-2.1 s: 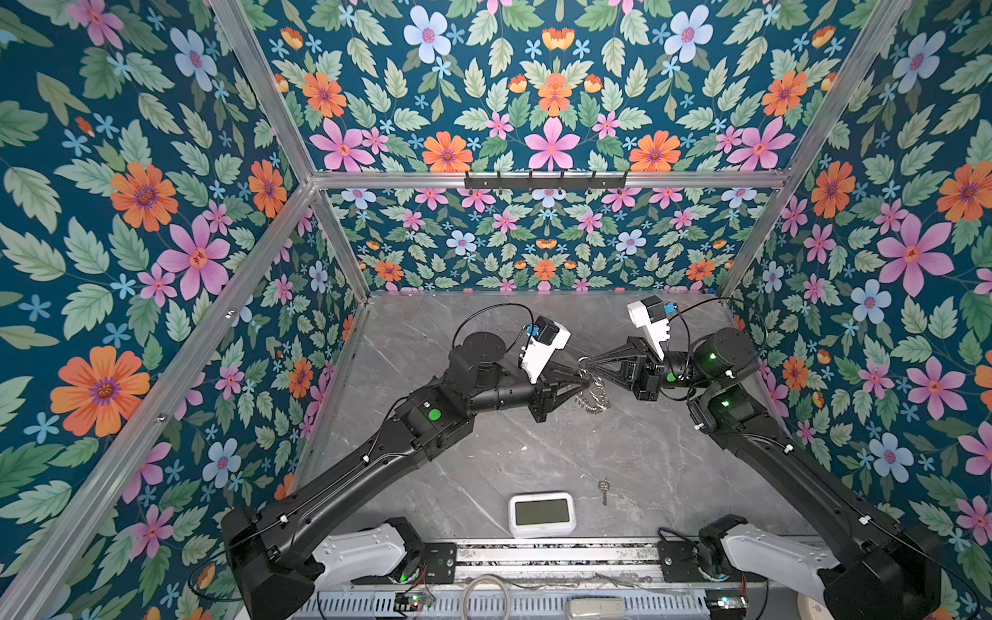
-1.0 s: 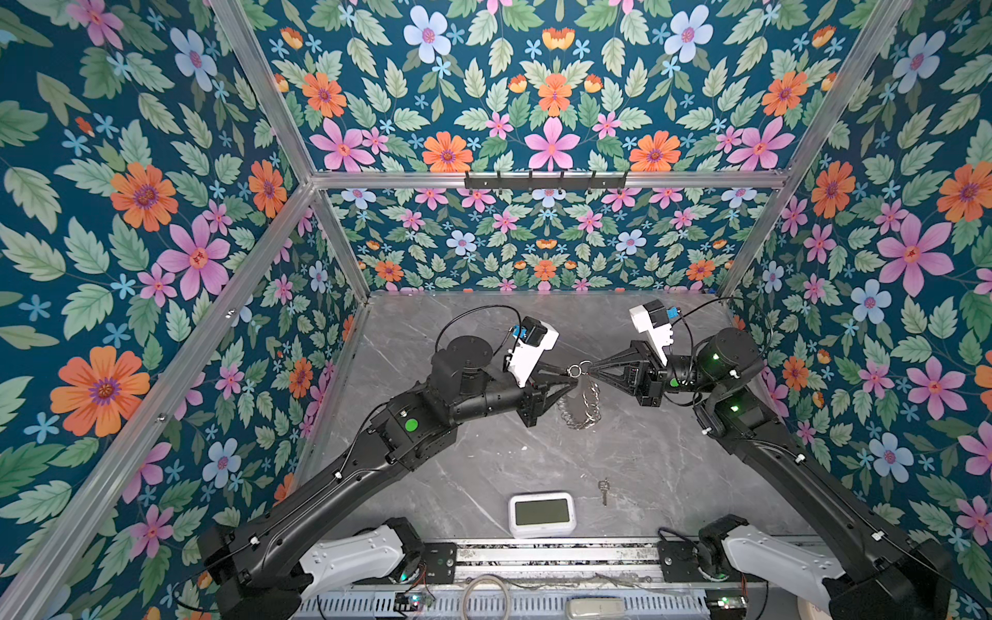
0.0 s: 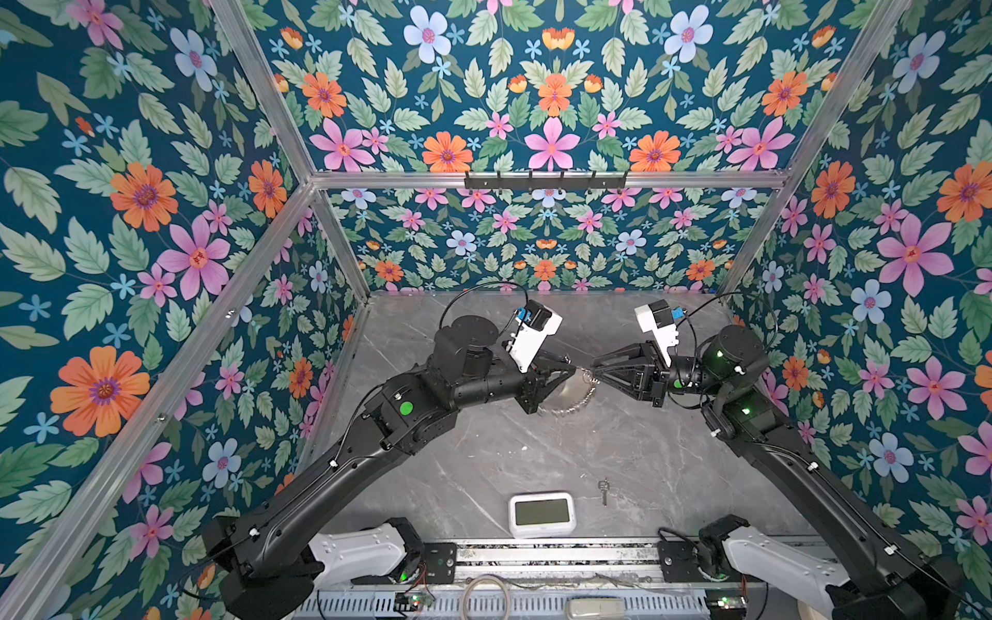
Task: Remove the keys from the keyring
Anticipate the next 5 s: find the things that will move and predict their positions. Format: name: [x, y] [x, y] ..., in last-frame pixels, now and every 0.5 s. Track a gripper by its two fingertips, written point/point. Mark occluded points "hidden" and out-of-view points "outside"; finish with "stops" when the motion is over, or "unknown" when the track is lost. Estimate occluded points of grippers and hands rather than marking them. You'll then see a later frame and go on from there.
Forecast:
metal keyring holder with small rings and key: [569, 391] [574, 407] [591, 420] [587, 428] [578, 435] [573, 441] [583, 425] [582, 429] [585, 422] [585, 411] [583, 412]
robot's left gripper: [569, 364]/[575, 369] [582, 377]/[586, 384] [586, 392]/[589, 400] [588, 400]/[590, 408] [589, 400]/[591, 408] [589, 399]/[591, 407] [586, 390]/[589, 398] [582, 391]/[585, 400] [579, 393]/[582, 402] [576, 390]/[579, 399] [574, 385]/[577, 393]
robot's right gripper: [594, 371]/[593, 362] [593, 378]/[594, 362] [592, 390]/[594, 371] [593, 400]/[592, 382] [588, 410]/[586, 393] [586, 401]/[586, 399] [588, 397]/[588, 397] [592, 396]/[592, 395] [591, 390]/[591, 389] stops

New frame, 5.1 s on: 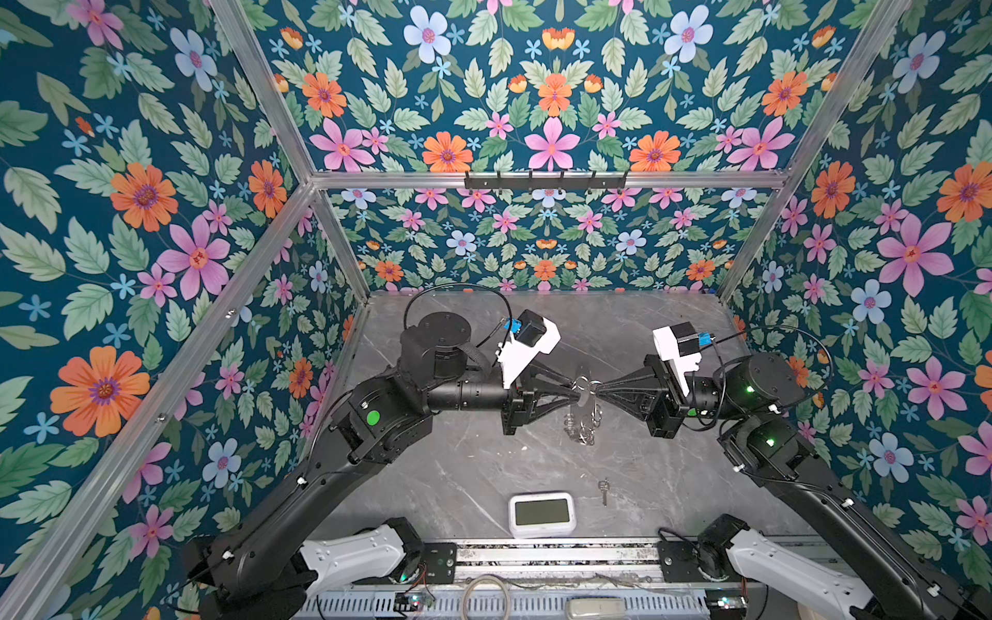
metal keyring holder with small rings and key: [583, 412] [583, 413] [568, 398] [582, 405] [577, 405] [585, 411] [582, 405] [578, 401] [578, 413] [572, 411] [562, 412]
robot's left gripper: [574, 384]/[577, 393] [571, 376]/[574, 384] [578, 367]/[579, 368] [580, 373]/[580, 373] [582, 375]/[582, 375] stops
robot's right gripper: [598, 390]/[598, 389] [597, 394]/[597, 394] [595, 403]/[593, 391] [603, 389]/[607, 363] [598, 380]/[602, 360] [592, 385]/[594, 366] [596, 386]/[598, 365] [585, 380]/[586, 373] stops

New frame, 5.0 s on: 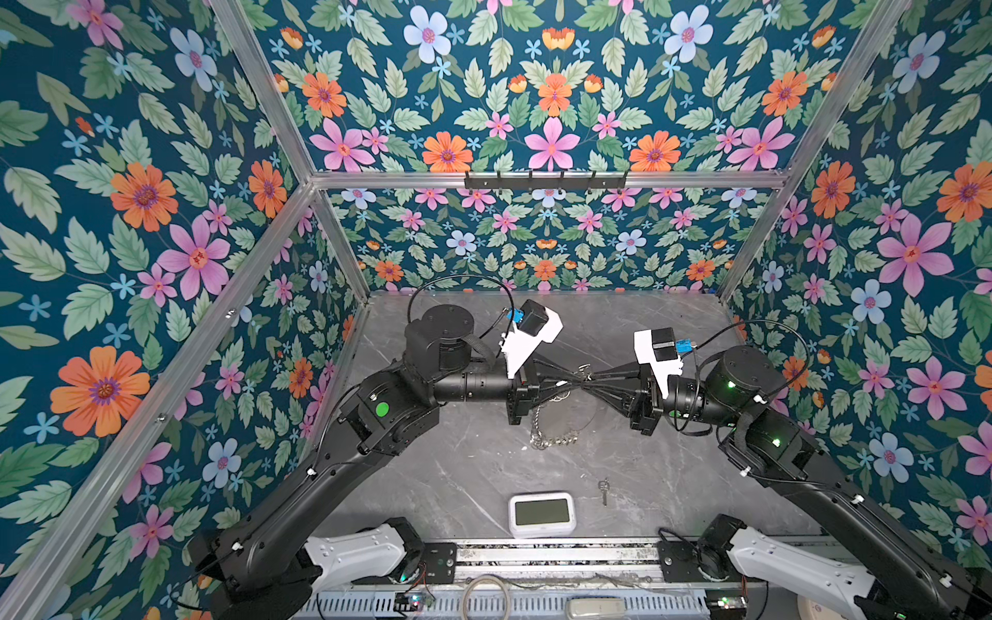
metal keyring holder with small rings and key: [561, 412] [587, 401] [575, 407] [568, 405] [574, 405] [584, 414] [578, 413] [572, 409] [571, 406] [569, 401] [568, 382]
robot's left gripper: [583, 382]/[583, 382] [576, 378]/[576, 378] [570, 380]/[570, 380] [567, 383]/[567, 383] [566, 385]/[566, 385] [565, 387]/[565, 387] [568, 381]/[568, 381] [568, 377]/[568, 377] [565, 373]/[565, 373] [568, 366]/[568, 366] [571, 347]/[571, 347]
robot's right gripper: [583, 383]/[583, 379] [584, 381]/[584, 381] [585, 381]/[585, 381] [586, 379]/[586, 379] [587, 388]/[587, 388] [589, 395]/[589, 395] [588, 394]/[588, 394] [585, 392]/[585, 392] [582, 391]/[582, 391] [574, 393]/[574, 393] [574, 409]/[575, 396]

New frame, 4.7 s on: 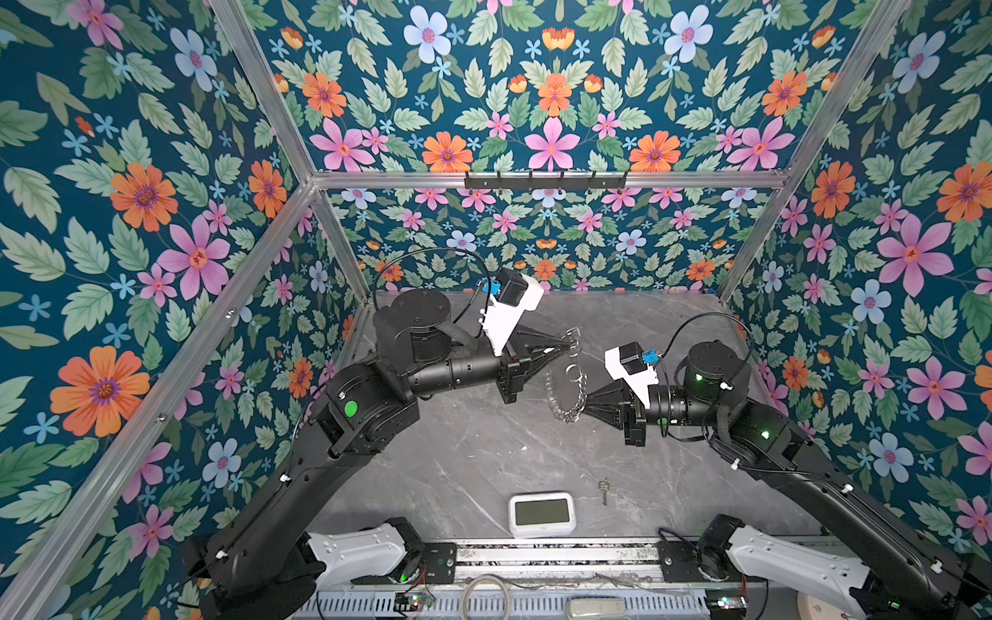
metal keyring holder with small rings and key: [567, 378] [569, 384] [571, 384] [571, 386] [569, 387] [569, 385] [580, 388] [586, 406] [580, 421] stops
robot's left gripper: [570, 345]/[570, 345] [571, 350]/[571, 350] [574, 355]/[574, 355] [575, 358]/[575, 358] [575, 359]/[575, 359] [572, 357]/[572, 357] [557, 356]/[564, 363] [553, 364]/[565, 382] [576, 379]/[582, 398] stops
robot's right gripper: [573, 405]/[573, 405] [578, 411]/[581, 390] [589, 385]/[597, 363] [584, 365]/[592, 346] [577, 363]/[580, 352] [578, 361]/[578, 361] [585, 366]/[585, 365] [590, 376]/[590, 376] [589, 386]/[589, 385] [590, 382]/[589, 382] [588, 376]/[588, 375]

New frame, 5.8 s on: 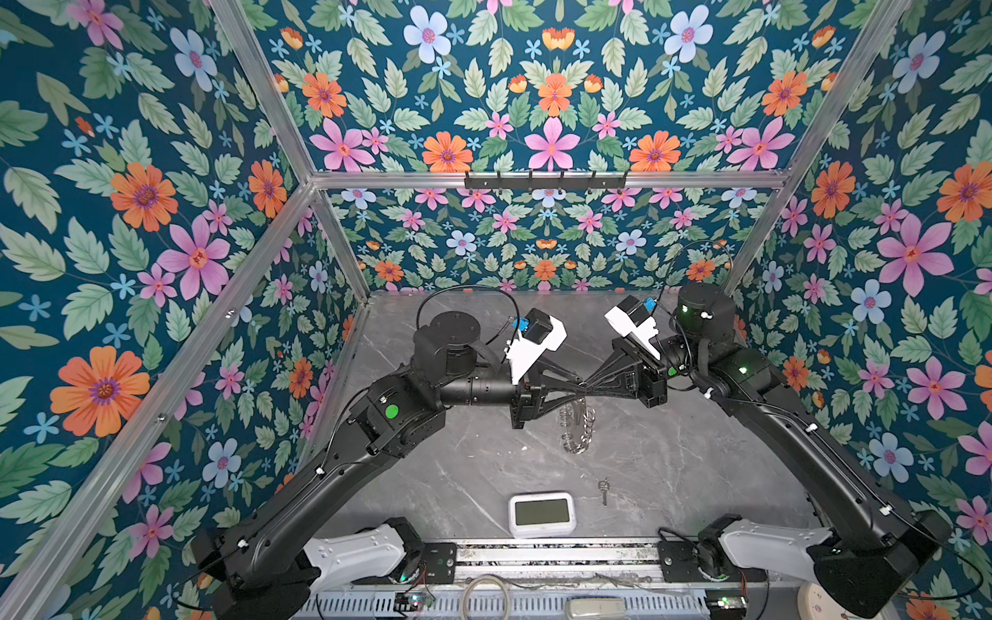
metal keyring holder with small rings and key: [578, 420] [577, 422] [572, 404] [567, 377] [565, 382] [568, 409] [571, 399] [567, 388] stops
robot's left gripper: [583, 382]/[586, 391] [584, 386]/[584, 386] [571, 366]/[571, 366] [565, 344]/[565, 344] [569, 350]/[569, 350] [570, 368]/[570, 368] [573, 367]/[573, 367] [561, 363]/[570, 373] [571, 356]/[576, 362] [554, 353]/[558, 358] [570, 353]/[575, 361]
robot's right gripper: [584, 389]/[584, 388] [583, 388]/[582, 388] [587, 365]/[588, 350] [591, 351]/[598, 339] [576, 352]/[578, 344] [577, 374]/[576, 364] [574, 369]/[574, 369] [578, 358]/[578, 358] stops

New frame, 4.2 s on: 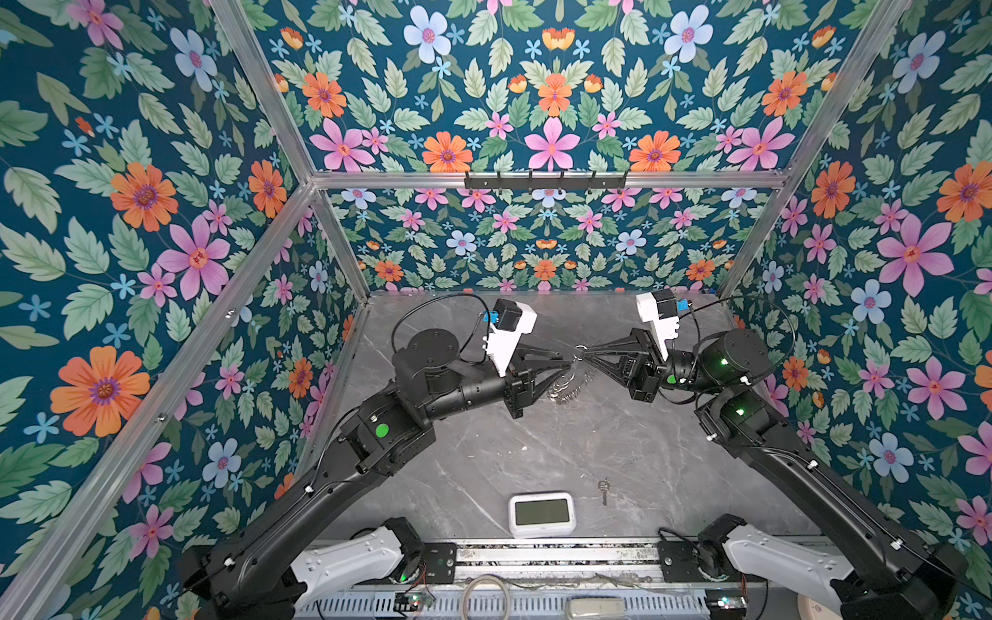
metal keyring holder with small rings and key: [569, 378] [572, 383] [572, 383] [572, 383] [572, 383] [568, 391] [570, 400] [573, 391] [569, 394] [573, 397] [583, 394]

